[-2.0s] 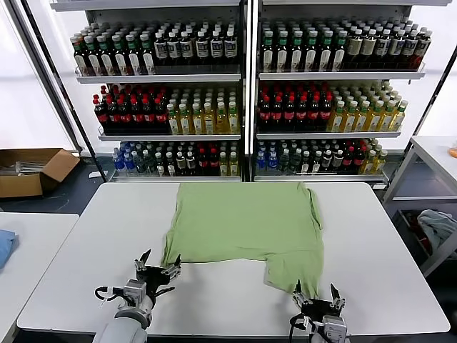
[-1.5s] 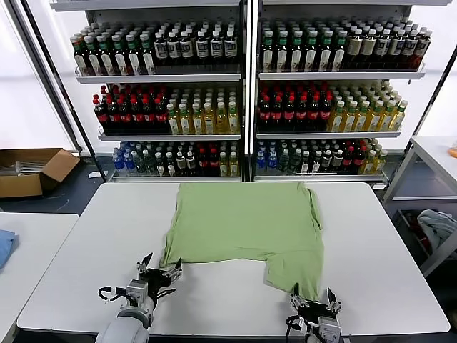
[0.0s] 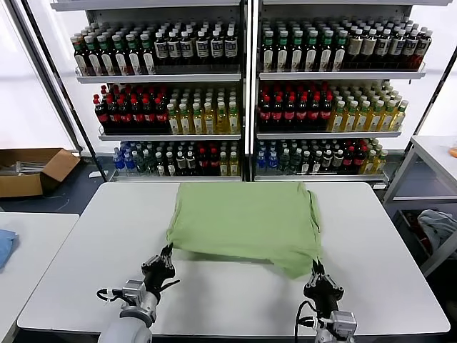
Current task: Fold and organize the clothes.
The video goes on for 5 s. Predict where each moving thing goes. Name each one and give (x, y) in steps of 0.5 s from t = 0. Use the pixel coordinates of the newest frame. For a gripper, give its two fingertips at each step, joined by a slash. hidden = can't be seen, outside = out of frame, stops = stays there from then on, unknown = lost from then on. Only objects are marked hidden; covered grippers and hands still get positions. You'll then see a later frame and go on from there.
light green polo shirt: (246, 222) (246, 211) (245, 207) (245, 207) (245, 207) (245, 207) (245, 207) (245, 208) (245, 209) (244, 214) (244, 233)
robot's left gripper: (169, 240)/(171, 240) (169, 212)/(170, 212) (179, 205)/(181, 205) (176, 205)/(183, 204) (164, 208)/(186, 207) (159, 216)/(184, 216) (165, 218)/(190, 220) (166, 221)/(185, 222) (173, 226)/(178, 226) (168, 229)/(170, 230) (160, 253)/(161, 254)
robot's right gripper: (316, 243)/(314, 242) (310, 206)/(308, 206) (300, 198)/(298, 198) (296, 192)/(285, 191) (310, 198)/(285, 194) (328, 222)/(301, 218) (332, 227)/(305, 223) (323, 228)/(309, 226) (315, 234)/(313, 234) (318, 244)/(316, 243) (328, 271)/(325, 271)

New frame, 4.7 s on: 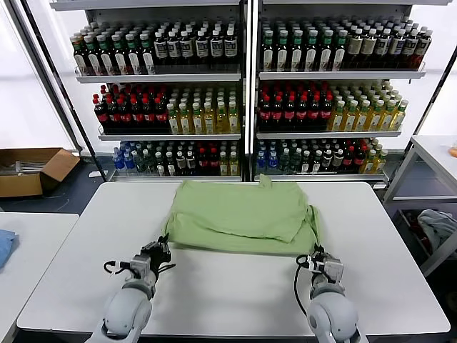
light green polo shirt: (243, 219) (246, 242) (247, 255) (247, 255) (246, 255) (246, 255) (246, 255) (243, 255) (240, 254) (238, 252) (237, 249)
robot's left gripper: (165, 236)/(167, 236) (158, 272)/(159, 272) (160, 292)/(171, 294) (151, 249)/(180, 253) (160, 210)/(187, 217) (170, 201)/(193, 206) (168, 206)/(190, 210) (164, 212)/(186, 215) (172, 218)/(182, 219) (178, 216)/(179, 216) (174, 202)/(175, 202)
robot's right gripper: (320, 252)/(318, 252) (330, 281)/(328, 281) (343, 281)/(325, 279) (349, 228)/(317, 226) (324, 186)/(297, 188) (311, 180)/(287, 181) (301, 188)/(279, 189) (296, 195)/(274, 196) (291, 198)/(279, 199) (286, 193)/(284, 193) (288, 179)/(286, 180)

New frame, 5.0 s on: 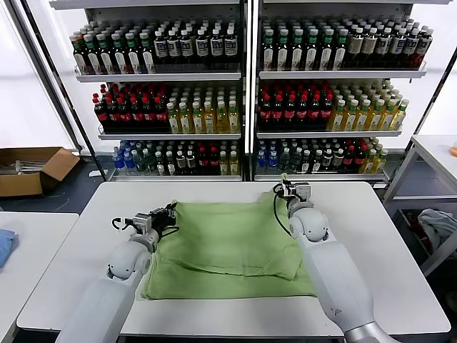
light green polo shirt: (237, 249) (234, 253) (233, 261) (236, 266) (237, 267) (238, 267) (238, 267) (238, 267) (237, 267) (235, 267) (198, 263)
robot's left gripper: (174, 202)/(175, 202) (173, 212)/(174, 212) (169, 232)/(171, 232) (166, 245)/(168, 245) (164, 248)/(166, 248) (166, 250)/(169, 251) (154, 241)/(172, 245) (141, 250)/(170, 253) (141, 259)/(169, 258) (152, 265)/(163, 264) (132, 251)/(134, 251)
robot's right gripper: (288, 179)/(286, 180) (289, 204)/(288, 204) (303, 226)/(301, 226) (312, 237)/(310, 237) (316, 256)/(314, 256) (313, 266)/(310, 266) (327, 254)/(308, 252) (337, 236)/(304, 233) (340, 234)/(307, 230) (343, 230)/(309, 226) (343, 227)/(309, 224)

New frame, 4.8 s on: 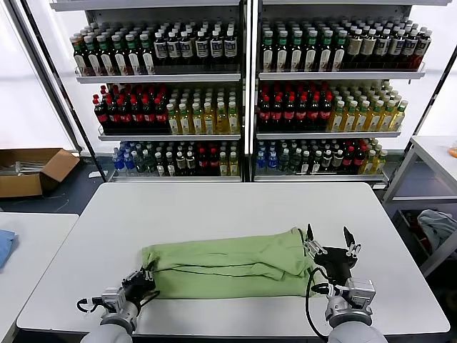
light green polo shirt: (229, 267) (151, 257) (155, 257) (159, 257) stops
robot's left gripper: (149, 260)/(152, 260) (70, 231)/(72, 231) (93, 220)/(96, 220) (169, 234)/(171, 235) (196, 245)/(203, 247) (203, 240)/(226, 244) (132, 220)/(161, 220) (115, 235)/(142, 234) (122, 245)/(148, 244) (126, 252)/(148, 251) (134, 250)/(141, 249)
robot's right gripper: (344, 228)/(310, 225) (340, 227)/(306, 224) (347, 233)/(313, 228) (355, 242)/(321, 236) (354, 246)/(321, 240) (347, 245)/(314, 241) (333, 238)/(301, 235) (331, 237)/(299, 234) stops

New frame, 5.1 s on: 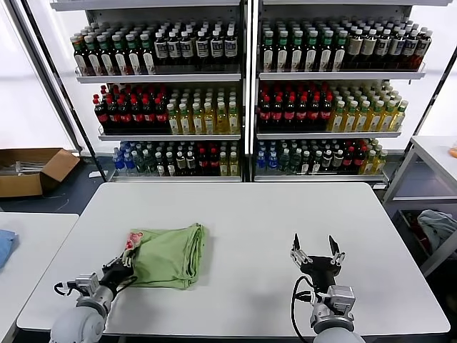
light green polo shirt: (162, 257) (89, 243) (101, 240) (161, 241) (192, 241) (203, 244) (214, 247) (221, 246) (228, 245) (254, 243) (260, 242)
robot's left gripper: (132, 248)/(136, 248) (47, 227)/(49, 227) (102, 218)/(105, 218) (199, 231)/(201, 232) (229, 222)/(240, 224) (213, 218)/(240, 221) (177, 218)/(204, 218) (163, 221)/(190, 220) (157, 223)/(185, 221) (160, 223)/(188, 221) (161, 227)/(189, 225)
robot's right gripper: (329, 237)/(297, 234) (327, 235)/(295, 233) (336, 241)/(304, 237) (343, 249)/(310, 245) (335, 251)/(303, 247) (304, 252)/(276, 246) (271, 254)/(246, 247) (256, 256)/(243, 253) (263, 244)/(261, 244) (301, 235)/(296, 235) (300, 225)/(278, 228)

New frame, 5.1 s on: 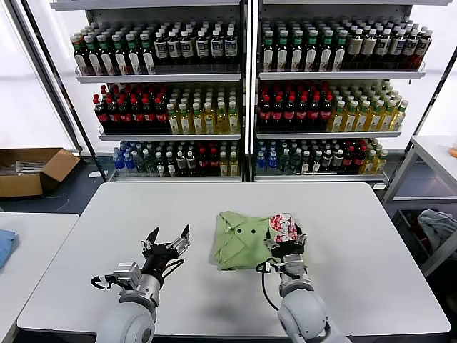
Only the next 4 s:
robot's left gripper: (160, 228)/(188, 226) (158, 234)/(187, 231) (160, 237)/(188, 235) (163, 240)/(191, 238) (164, 244)/(192, 242) (159, 242)/(187, 241) (142, 233)/(172, 230) (131, 227)/(162, 224) (131, 226)/(162, 223)
robot's right gripper: (294, 225)/(269, 228) (276, 231)/(250, 232) (274, 238)/(248, 237) (285, 221)/(259, 218) (288, 226)/(264, 221) (289, 228)/(265, 221) (320, 220)/(291, 220) (343, 236)/(311, 235) (342, 241)/(310, 240)

